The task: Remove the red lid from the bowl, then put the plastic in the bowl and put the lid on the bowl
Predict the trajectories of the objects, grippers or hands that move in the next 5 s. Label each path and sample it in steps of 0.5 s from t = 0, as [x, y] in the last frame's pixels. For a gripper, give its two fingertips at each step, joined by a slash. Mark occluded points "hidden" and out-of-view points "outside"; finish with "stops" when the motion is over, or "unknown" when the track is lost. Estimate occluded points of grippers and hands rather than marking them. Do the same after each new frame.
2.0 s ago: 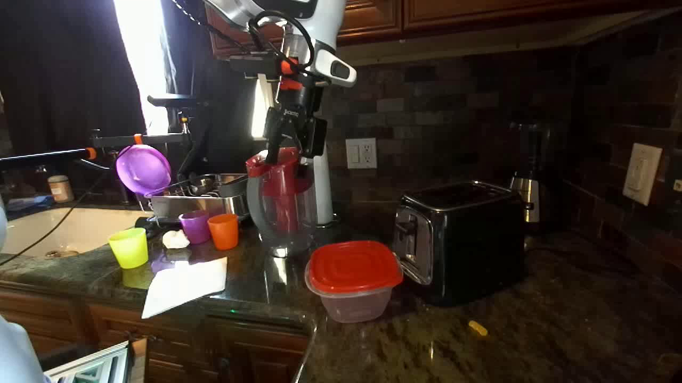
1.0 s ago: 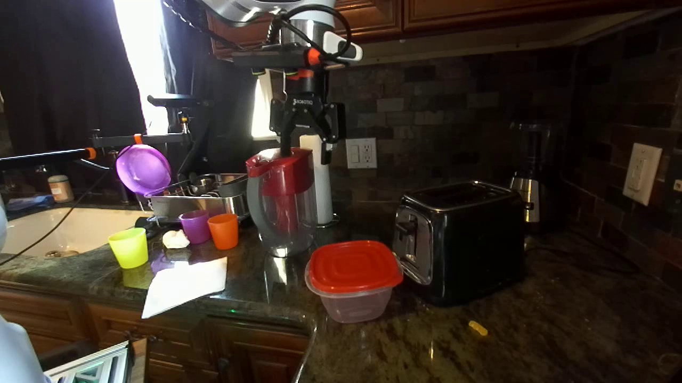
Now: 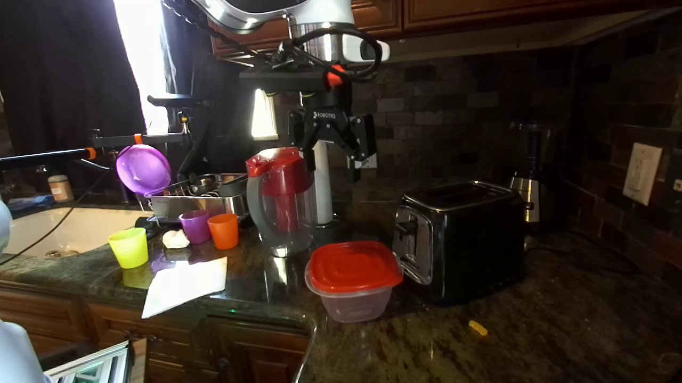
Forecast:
red lid: [355, 265] [355, 265] [355, 265] [355, 265] [355, 265] [355, 265] [355, 265] [355, 265] [356, 266] [353, 263] [349, 252]
gripper: [355, 182]/[313, 173] [368, 218]/[324, 202] [398, 255]/[351, 236] [402, 278]/[354, 254] [403, 286]/[357, 262] [412, 290]/[367, 263] [407, 291]/[381, 275] [405, 289]/[391, 280] [407, 282]/[396, 276] [404, 277]/[393, 271] [397, 265]/[387, 259]

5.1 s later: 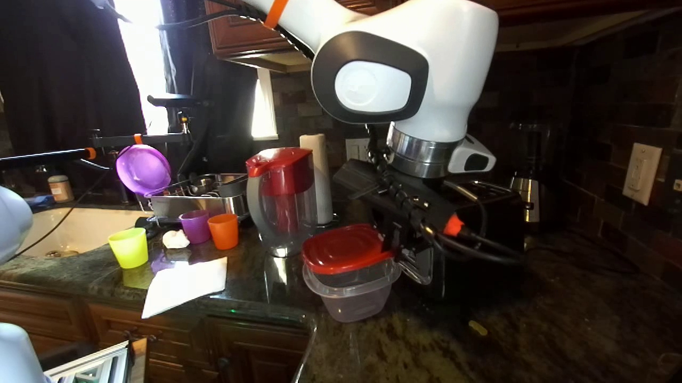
red lid: [347, 248] [354, 249] [385, 266] [432, 284] [457, 313] [462, 333] [464, 345] [465, 353] stops
gripper: [397, 260]/[386, 254] [411, 257]/[398, 250] [457, 266]/[439, 261] [513, 281]/[491, 275] [541, 315]/[518, 308] [533, 343]/[513, 334] [537, 363]/[517, 352] [550, 348]/[490, 316] [460, 324]/[399, 284] [403, 357]/[352, 309] outside/[345, 324]

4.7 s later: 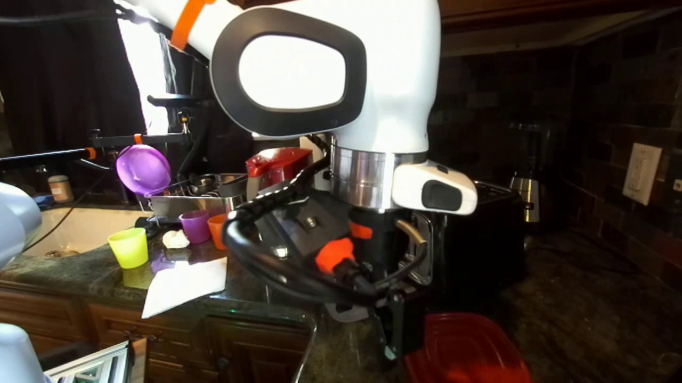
plastic bag of candy: hidden hidden hidden hidden hidden hidden hidden [364, 334] [345, 256] [344, 239] [353, 251]
gripper: [385, 367]/[345, 314] outside/[348, 330] outside/[351, 352] outside/[366, 370] outside outside outside [376, 319]/[376, 319] [351, 241]/[351, 241] [347, 225]/[347, 225] [357, 236]/[357, 236]

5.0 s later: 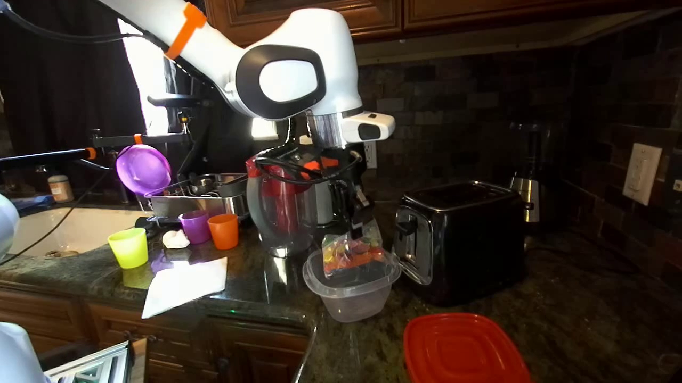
plastic bag of candy: [353, 251] [354, 279] [355, 290] stops
gripper: [357, 236]/[357, 236] [356, 250]/[356, 249] [363, 257]/[351, 246] [377, 244]/[346, 225] [402, 247]/[357, 230] [411, 248]/[365, 232] [453, 291]/[400, 263] [499, 336]/[435, 298] outside/[471, 347] outside/[483, 371] outside/[492, 367]

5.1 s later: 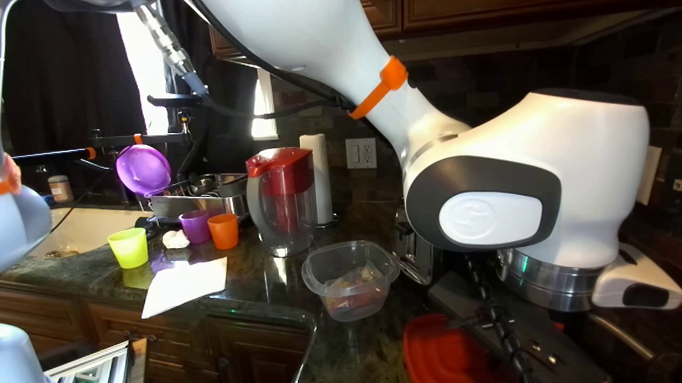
red lid: [465, 353] [472, 346] [475, 346] [467, 340] [442, 322] [417, 303] [390, 271] [364, 258] [344, 253] [347, 261] [345, 265]
gripper: outside/[494, 370] outside outside/[526, 382] outside/[518, 371] [527, 373]/[508, 360] [490, 335]/[473, 324] [455, 297]/[440, 288] [417, 278]/[405, 270] [395, 277]/[384, 269] stops

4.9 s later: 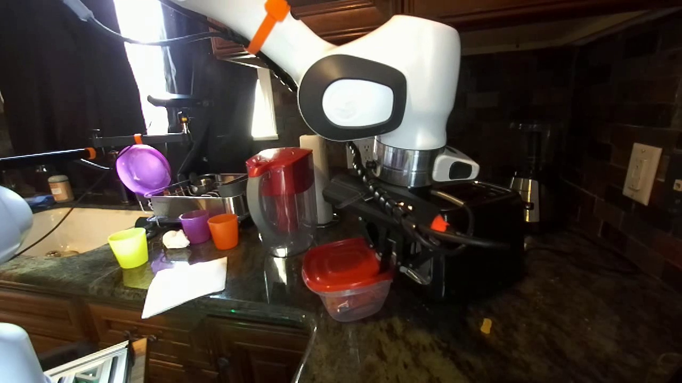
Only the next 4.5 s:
gripper: [396, 280]/[385, 274] [396, 276]/[385, 271] [396, 274]/[385, 269] [394, 277]/[383, 272] [408, 280]/[373, 266] [415, 272]/[367, 255] [408, 248]/[360, 233] [401, 212]/[353, 202] [387, 192]/[339, 183] [375, 190]/[330, 178]

